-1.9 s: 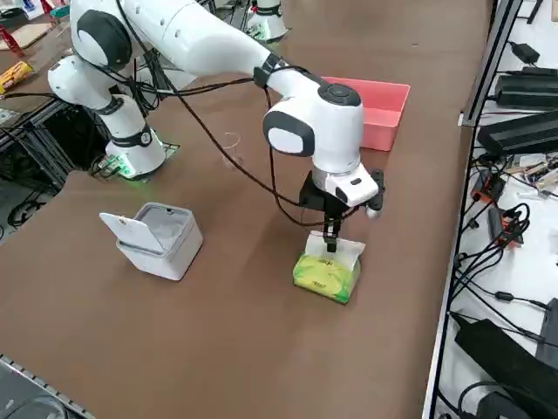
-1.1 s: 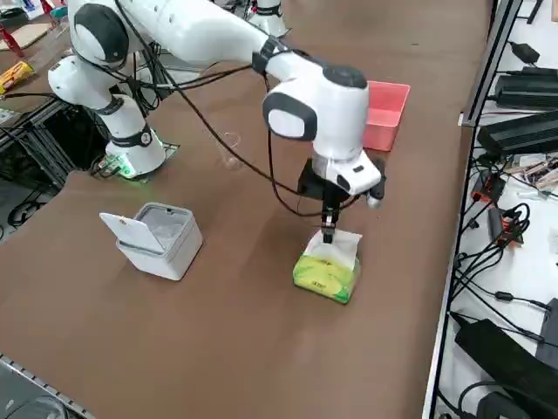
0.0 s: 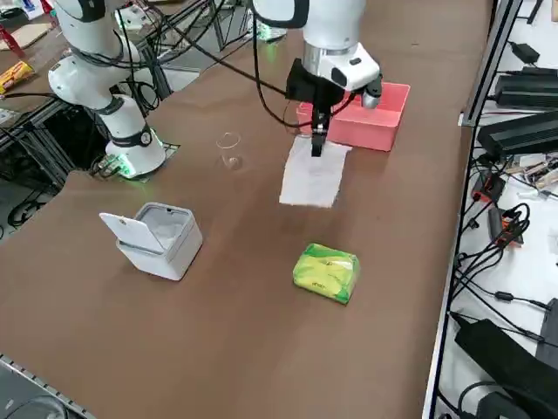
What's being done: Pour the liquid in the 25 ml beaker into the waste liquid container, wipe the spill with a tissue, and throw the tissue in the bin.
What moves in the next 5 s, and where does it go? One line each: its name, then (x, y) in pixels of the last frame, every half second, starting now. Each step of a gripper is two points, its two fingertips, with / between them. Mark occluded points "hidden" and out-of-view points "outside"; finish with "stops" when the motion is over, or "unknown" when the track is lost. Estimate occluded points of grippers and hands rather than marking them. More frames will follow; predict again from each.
white paper tissue: (314, 172) (325, 149) (336, 126) (339, 124) (339, 129) (340, 134) (342, 139) (343, 144) (344, 147) stops
gripper: (316, 152)/(316, 151) (327, 126)/(327, 125) (338, 99)/(338, 99) (341, 97)/(341, 97) (344, 108)/(344, 108) (345, 115)/(345, 114) (347, 120)/(346, 120) (348, 125)/(348, 124) (348, 126)/(348, 125) (347, 130)/(347, 130) (348, 132)/(348, 132)

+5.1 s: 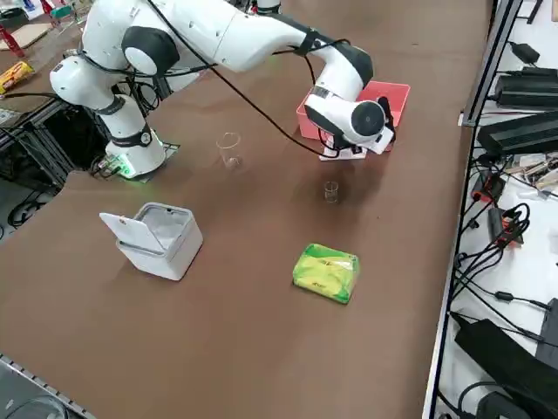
gripper: (349, 134)/(348, 133) (350, 139)/(350, 139) (352, 142)/(352, 141) (352, 144)/(352, 144) (353, 146)/(353, 146) (353, 147)/(353, 146) (353, 147)/(353, 146) (353, 147)/(353, 146) (354, 147)/(354, 147) (358, 149)/(358, 148) (365, 141)/(365, 141)

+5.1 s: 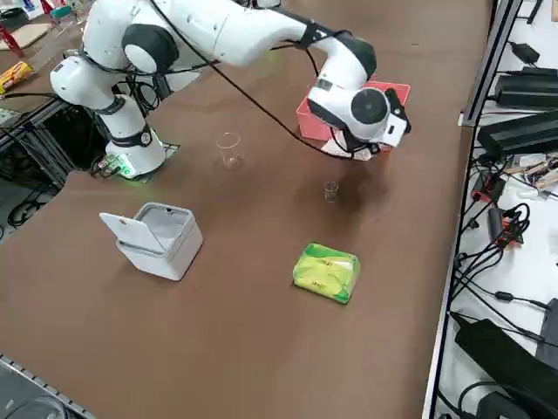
white paper tissue: (349, 148) (344, 145) (334, 144) (309, 149) (261, 155) (212, 161) (177, 171) (154, 185) (137, 197) (139, 205) (141, 212)
gripper: (365, 137)/(365, 137) (358, 123)/(358, 123) (336, 116)/(336, 115) (308, 124)/(307, 123) (254, 137)/(254, 136) (206, 133)/(206, 132) (165, 142)/(165, 140) (141, 155)/(141, 153) (131, 163)/(131, 160) (132, 170)/(133, 168) (132, 175)/(133, 169)

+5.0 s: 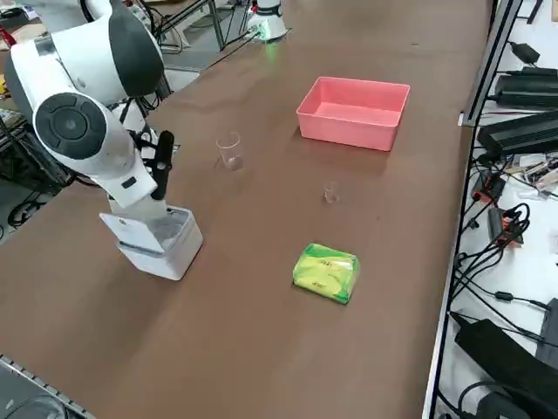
white paper tissue: (141, 212) (142, 214) (146, 217) (152, 221) (157, 225) (160, 229) (163, 232) (164, 233) stops
gripper: (132, 175)/(133, 169) (131, 182)/(134, 162) (131, 185)/(136, 161) (143, 197)/(147, 173) (159, 207)/(162, 183) (165, 214)/(168, 189) (170, 218)/(172, 193) (184, 227)/(185, 201) (203, 225)/(202, 194) (242, 199)/(238, 163) (267, 161)/(270, 128)

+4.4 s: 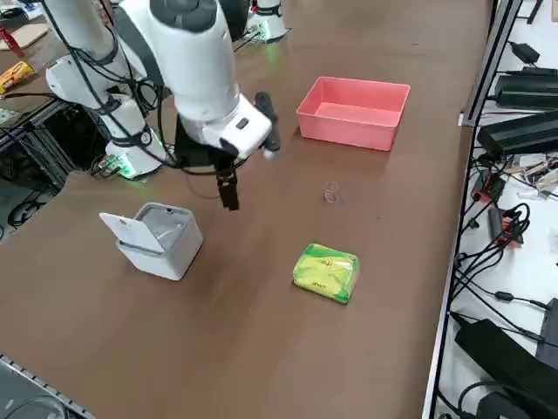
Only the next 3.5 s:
gripper: (233, 207)/(229, 171) (261, 173)/(262, 139) (272, 121)/(286, 93) (272, 80)/(295, 58) (264, 65)/(281, 43) (264, 57)/(281, 36) (265, 56)/(282, 36) (268, 56)/(284, 36)

